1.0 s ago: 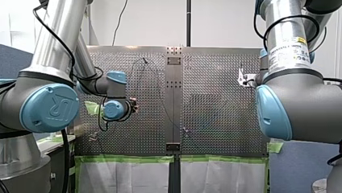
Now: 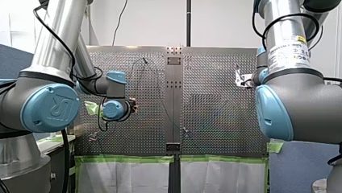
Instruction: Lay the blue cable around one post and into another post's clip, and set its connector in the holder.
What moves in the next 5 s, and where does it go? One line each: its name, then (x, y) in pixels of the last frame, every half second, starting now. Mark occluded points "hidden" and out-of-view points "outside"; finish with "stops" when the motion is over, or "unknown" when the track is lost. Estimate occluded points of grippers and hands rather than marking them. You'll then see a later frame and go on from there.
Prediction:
robot's left gripper: (134, 106) (133, 106) (133, 106) (132, 106) (133, 109) (133, 110) (133, 111) (132, 111) (131, 112) (126, 114) (125, 115)
robot's right gripper: (246, 84) (246, 84) (246, 81) (244, 82) (232, 79) (222, 84) (209, 93) (197, 104) (188, 108) (178, 117) (164, 119)

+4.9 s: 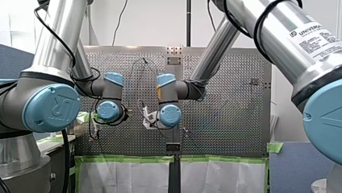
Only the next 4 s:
robot's right gripper: (167, 119) (153, 121) (163, 120) (167, 120) stops

